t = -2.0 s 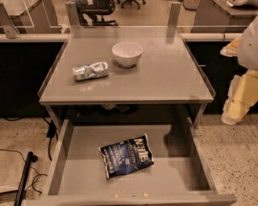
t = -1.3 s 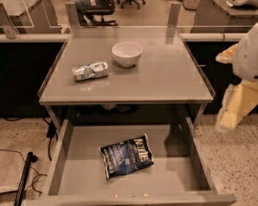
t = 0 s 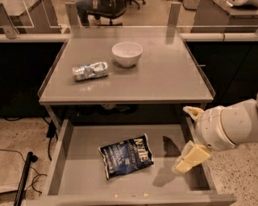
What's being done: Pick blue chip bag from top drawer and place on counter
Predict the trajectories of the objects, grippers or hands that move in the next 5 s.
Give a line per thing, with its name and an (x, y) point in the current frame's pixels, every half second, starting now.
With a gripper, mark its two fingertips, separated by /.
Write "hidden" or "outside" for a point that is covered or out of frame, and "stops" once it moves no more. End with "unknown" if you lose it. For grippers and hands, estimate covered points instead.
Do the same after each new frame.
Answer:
robot gripper: (183, 109)/(175, 171) (182, 110)/(173, 172) (171, 118)/(163, 176) (160, 128)/(152, 182) (148, 134)/(139, 187) (140, 137)/(130, 189) (141, 135)/(127, 185) (140, 136)/(127, 181) (135, 142)/(128, 170) (131, 148)/(129, 161) (131, 149)/(130, 160)

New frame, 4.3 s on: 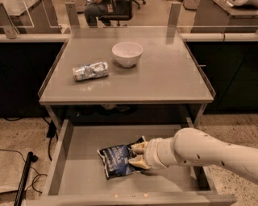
blue chip bag: (125, 159) (125, 159) (125, 159) (126, 159) (130, 153) (136, 145) (141, 132) (148, 100) (154, 78) (151, 75) (153, 70)
robot gripper: (131, 147)/(129, 161) (131, 148)/(130, 160) (130, 150)/(130, 159) (131, 148)/(132, 156) (135, 139)/(136, 147) (140, 130)/(141, 138) (147, 118)/(148, 126) (153, 86)/(154, 94) (160, 65)/(161, 72) (158, 62)/(158, 69) (160, 58)/(160, 64)

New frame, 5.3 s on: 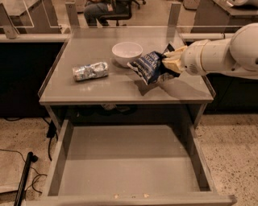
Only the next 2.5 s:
blue chip bag: (156, 66) (158, 69) (160, 72) (161, 74) (161, 74) (160, 77)
robot gripper: (163, 54)/(162, 61) (165, 59)/(163, 65) (167, 64)/(165, 70) (168, 68)/(166, 73) (168, 68)/(166, 73) (170, 67)/(162, 79)

